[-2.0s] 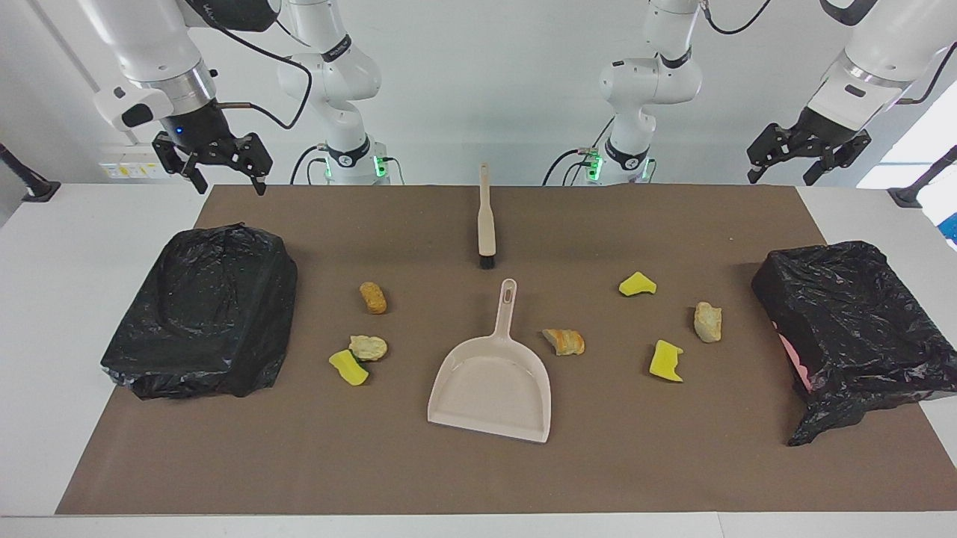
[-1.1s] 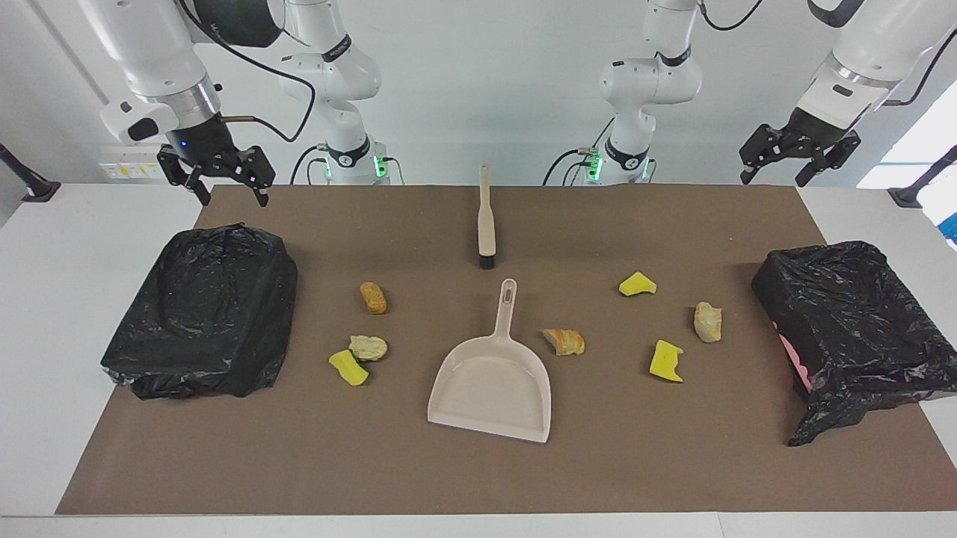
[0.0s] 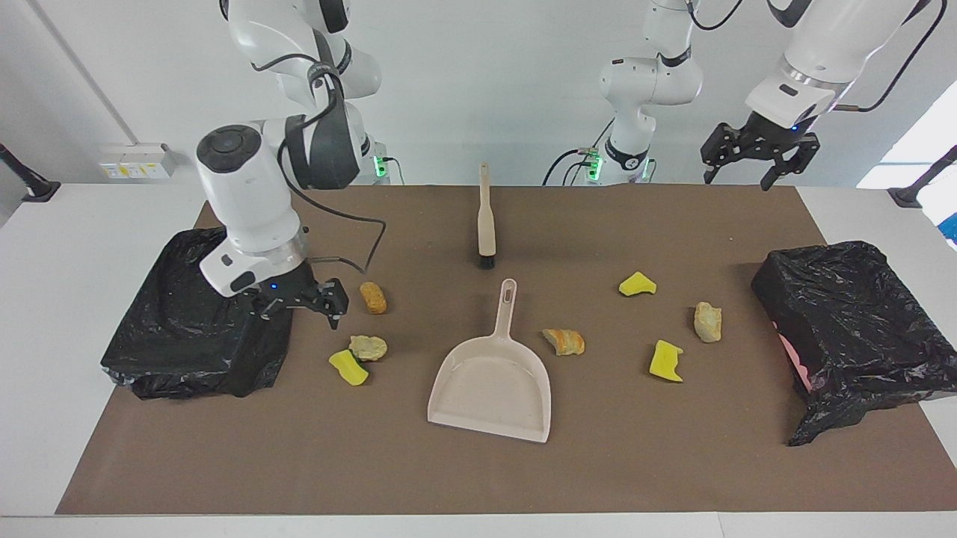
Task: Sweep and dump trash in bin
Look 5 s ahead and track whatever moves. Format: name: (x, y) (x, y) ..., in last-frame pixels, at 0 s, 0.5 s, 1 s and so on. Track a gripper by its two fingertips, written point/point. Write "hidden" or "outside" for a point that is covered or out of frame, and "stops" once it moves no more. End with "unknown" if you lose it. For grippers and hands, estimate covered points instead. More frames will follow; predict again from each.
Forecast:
beige dustpan: (492, 377) (492, 377) (492, 377) (492, 377) (493, 377) (498, 380) (493, 379) (451, 351) (474, 337) (489, 323) (490, 320)
beige hand brush: (486, 221) (486, 221) (486, 221) hidden hidden hidden (495, 224) (564, 250) (623, 268) (720, 303) (737, 298)
robot's left gripper: (657, 185)/(708, 192) (546, 187)/(589, 193) (486, 186)/(523, 190) (471, 189)/(504, 193) (473, 187)/(497, 190) (475, 192)/(490, 193) (485, 192)/(495, 193) (554, 217)/(565, 215) (635, 246)/(646, 243) (704, 271)/(716, 267) (710, 267)/(721, 263)
robot's right gripper: (329, 338)/(378, 340) (406, 337)/(451, 342) (460, 322)/(503, 326) (491, 320)/(533, 323) (500, 319)/(523, 321) (500, 322)/(514, 323) (439, 320)/(453, 314) (393, 307)/(404, 296) (416, 304)/(422, 291) (427, 307)/(432, 294) (432, 308)/(436, 295)

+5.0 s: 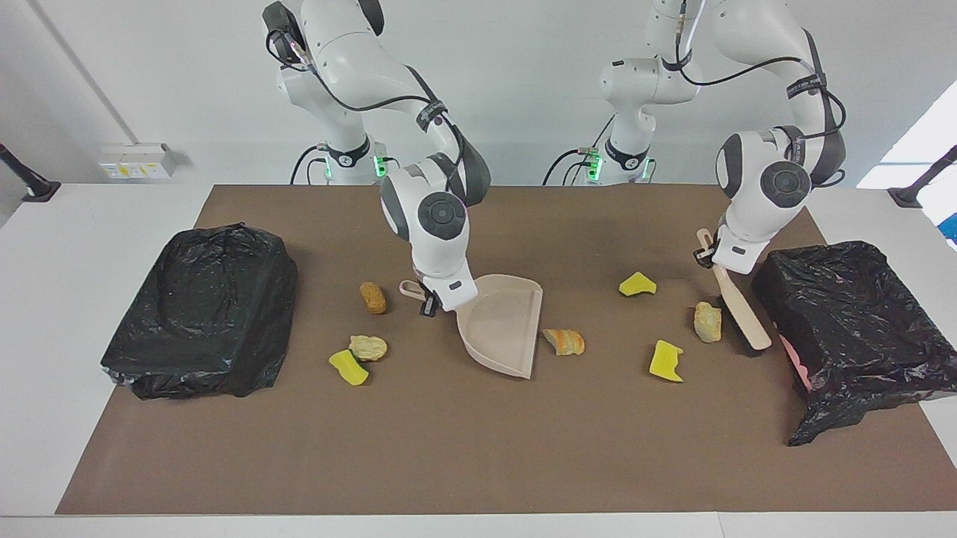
beige hand brush: (737, 297) (701, 311) (661, 318) (578, 302) (557, 289) (587, 302) (626, 347) (617, 357) (591, 333) (584, 307) (617, 283)
golden pastry piece: (564, 341) (571, 344) (571, 344) (545, 344) (549, 351) (550, 352) (551, 351) (548, 348) (534, 339) (516, 332) (514, 332)
crusty bread piece: (707, 321) (686, 341) (642, 341) (560, 322) (538, 320) (536, 320) (538, 320) (536, 318) (526, 313) (517, 309) (516, 308)
yellow sponge piece: (665, 360) (665, 360) (639, 375) (579, 380) (576, 381) (579, 383) (579, 383) (572, 373) (554, 351) (524, 331) (494, 315)
robot's left gripper: (709, 266)/(720, 263) (679, 278)/(691, 275) (644, 279)/(656, 280) (581, 268)/(592, 270) (557, 249)/(568, 253) (586, 252)/(598, 255) (630, 309)/(643, 312) (629, 320)/(641, 326) (619, 296)/(630, 302) (576, 262)/(587, 268) (606, 233)/(618, 236)
robot's right gripper: (433, 308)/(438, 295) (447, 305)/(451, 293) (440, 302)/(444, 290) (441, 289)/(446, 277) stops

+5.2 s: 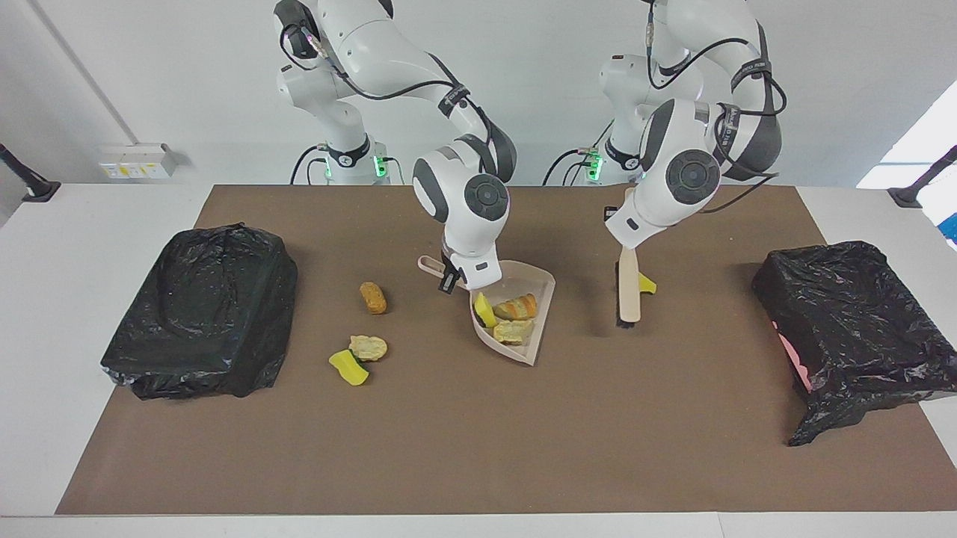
beige dustpan: (504, 306) (504, 299) (504, 297) (506, 297) (507, 294) (507, 295) (501, 301) (450, 309) (296, 311) (209, 293) (169, 283)
beige hand brush: (628, 275) (650, 245) (658, 250) (650, 255) (612, 267) (559, 256) (591, 260) (576, 241) (515, 211) (497, 200) (495, 200)
golden pastry piece: (513, 332) (517, 324) (519, 321) (521, 321) (523, 318) (523, 319) (512, 326) (452, 335) (288, 338) (199, 315) (190, 306)
crusty bread piece: (516, 308) (517, 299) (519, 297) (519, 296) (522, 295) (521, 297) (513, 303) (461, 311) (310, 312) (223, 292) (200, 282)
yellow sponge piece: (484, 309) (489, 306) (491, 305) (492, 304) (495, 302) (494, 304) (483, 307) (420, 310) (259, 310) (168, 291) (159, 290)
yellow sponge piece: (637, 284) (637, 284) (637, 284) (633, 285) (591, 288) (504, 283) (496, 286) (444, 293) (296, 290) (209, 273) (195, 265)
robot's left gripper: (625, 224)/(637, 224) (623, 205)/(633, 200) (624, 224)/(633, 219) (609, 239)/(619, 236) (561, 224)/(572, 224) (549, 224)/(560, 225) (580, 221)/(591, 220) (555, 202)/(566, 201) (501, 177)/(511, 176) (484, 167)/(493, 167) (482, 167)/(492, 166)
robot's right gripper: (447, 285)/(452, 274) (448, 287)/(451, 275) (449, 286)/(452, 274) (451, 285)/(454, 273) (451, 285)/(454, 273) (451, 285)/(454, 273) (445, 285)/(449, 273) (368, 277)/(377, 265) (221, 275)/(233, 262) (86, 247)/(99, 235) (59, 256)/(66, 241)

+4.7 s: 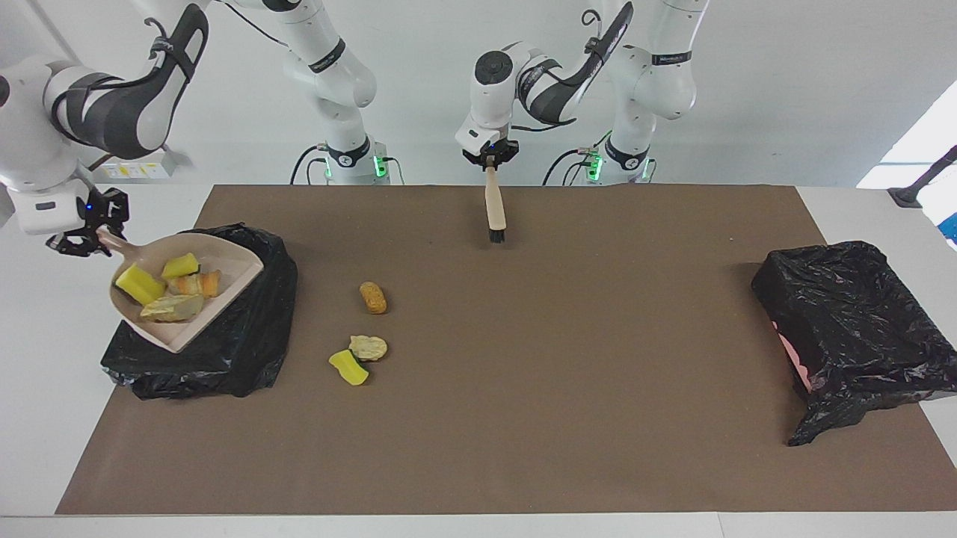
beige dustpan: (181, 285) (158, 282) (135, 278) (126, 272) (202, 293) (332, 332) (423, 378) (496, 400) (514, 393) stops
golden pastry piece: (172, 306) (206, 306) (241, 305) (241, 305) hidden (239, 303) stops
yellow sponge piece: (139, 284) (177, 295) (215, 306) (215, 306) hidden (217, 324) stops
yellow sponge piece: (181, 266) (208, 265) (235, 263) (235, 263) hidden (235, 263) stops
robot's left gripper: (483, 164)/(493, 164) (483, 170)/(493, 170) (487, 180)/(496, 180) (480, 187)/(505, 187) (512, 230)/(551, 229) (568, 263)/(615, 263) (670, 214)/(724, 215) (705, 161)/(760, 164) (739, 168)/(795, 172) (743, 176)/(800, 180) (743, 176)/(800, 181)
robot's right gripper: (59, 243)/(71, 229) (61, 262)/(65, 247) (47, 261)/(49, 244) (15, 212)/(26, 196) (128, 221)/(147, 214) (313, 265)/(330, 263) (427, 313)/(443, 314) (499, 337)/(514, 338) (513, 331)/(527, 332) (510, 330)/(534, 330) (469, 318)/(514, 317)

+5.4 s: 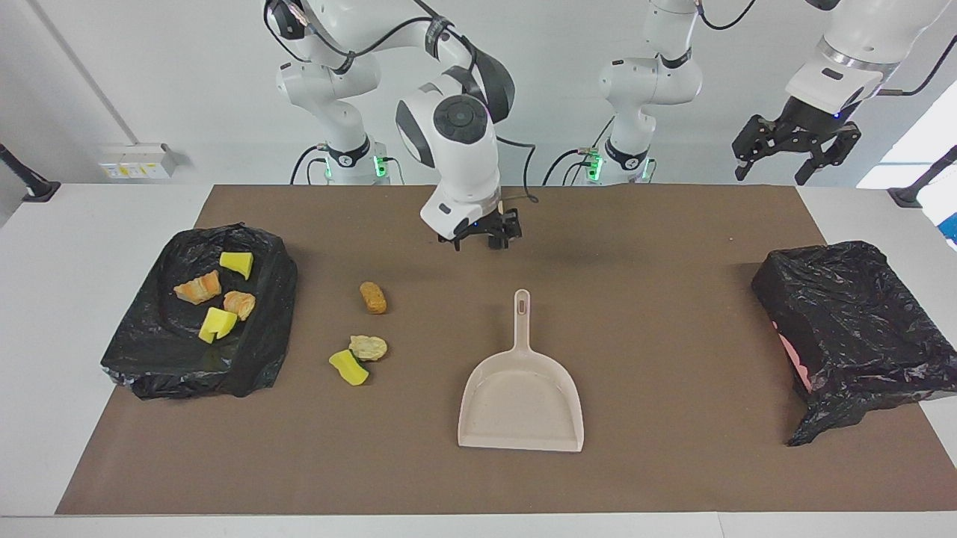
beige dustpan: (520, 390) (520, 390) (520, 390) (520, 390) (520, 390) (520, 390) (520, 390) (520, 390) (516, 391) (521, 382) (523, 345)
beige hand brush: (495, 203) (495, 203) (495, 203) (495, 203) (495, 203) (493, 205) (462, 218) (382, 258) (307, 311) (330, 345) (395, 318)
yellow sponge piece: (348, 366) (348, 366) (348, 366) (348, 366) (348, 366) (348, 366) (348, 366) (348, 366) (348, 366) (354, 365) (412, 342)
pale bread piece: (368, 347) (368, 347) (368, 347) (368, 347) (368, 347) (368, 347) (368, 347) (368, 347) (368, 347) (373, 345) (433, 324)
robot's left gripper: (744, 177)/(800, 180) (710, 208)/(767, 216) (628, 270)/(681, 284) (542, 300)/(588, 314) (512, 308)/(556, 317) (504, 323)/(546, 329) (509, 326)/(539, 330) (512, 326)/(536, 330) (517, 328)/(531, 330) (545, 317)/(560, 323) (575, 297)/(584, 308)
robot's right gripper: (459, 240)/(503, 238) (457, 193)/(495, 192) (471, 182)/(504, 182) (477, 174)/(510, 173) (483, 175)/(507, 174) (491, 180)/(500, 180) (459, 191)/(469, 193) (366, 230)/(378, 232) (276, 280)/(289, 279) (312, 304)/(323, 302) (381, 279)/(392, 278)

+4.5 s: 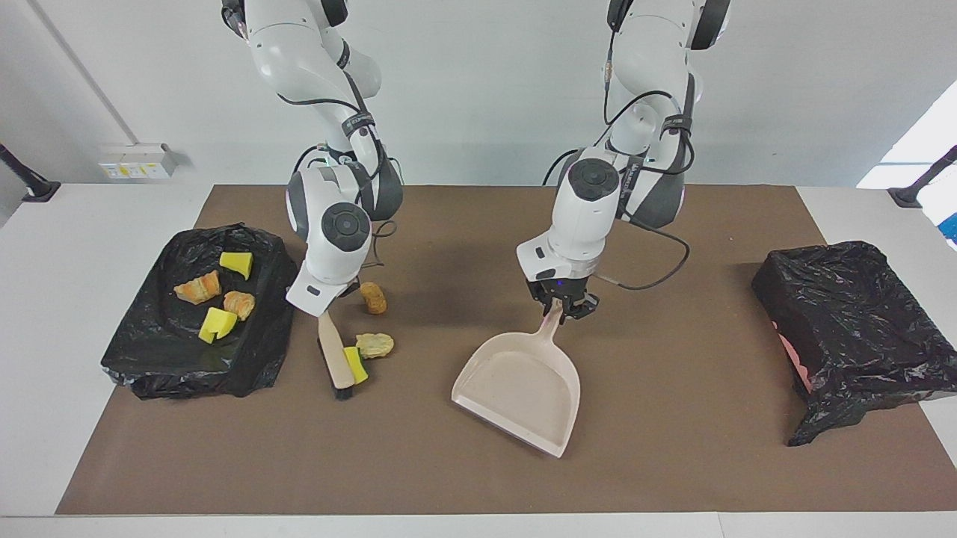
beige dustpan: (522, 381) (523, 344) (533, 328) (537, 320) (535, 316) (534, 315) (534, 314) (534, 313) (534, 312) (540, 313) (566, 316)
beige hand brush: (332, 345) (397, 317) (425, 311) (457, 304) (482, 296) (401, 271) (351, 262) (359, 273) (413, 279) (485, 274) (475, 260)
yellow sponge piece: (354, 365) (414, 341) (442, 340) (478, 333) (512, 325) (516, 324) (514, 323) (514, 322) (521, 322) (546, 325) (571, 329)
pale bread piece: (374, 345) (435, 323) (459, 318) (488, 307) (507, 297) (506, 296) (503, 295) (503, 293) (507, 292) (521, 291) (549, 297)
orange-brown nugget: (372, 297) (372, 297) (372, 297) (372, 297) (372, 297) (372, 297) (362, 299) (373, 306) (431, 312) (516, 315) (541, 320)
robot's left gripper: (548, 315)/(562, 322) (575, 297)/(584, 308) (594, 298)/(598, 311) (594, 296)/(597, 308) (592, 295)/(596, 307) (592, 295)/(596, 307) (592, 293)/(596, 304) (593, 292)/(596, 304) (593, 292)/(597, 303) (594, 291)/(598, 302) (616, 295)/(620, 307)
robot's right gripper: (314, 303)/(326, 301) (383, 279)/(394, 277) (422, 270)/(433, 269) (465, 266)/(475, 265) (477, 253)/(488, 253) (389, 228)/(400, 229) (350, 224)/(360, 226) (368, 243)/(378, 244) (447, 248)/(457, 247) (493, 244)/(503, 242) (470, 233)/(480, 232)

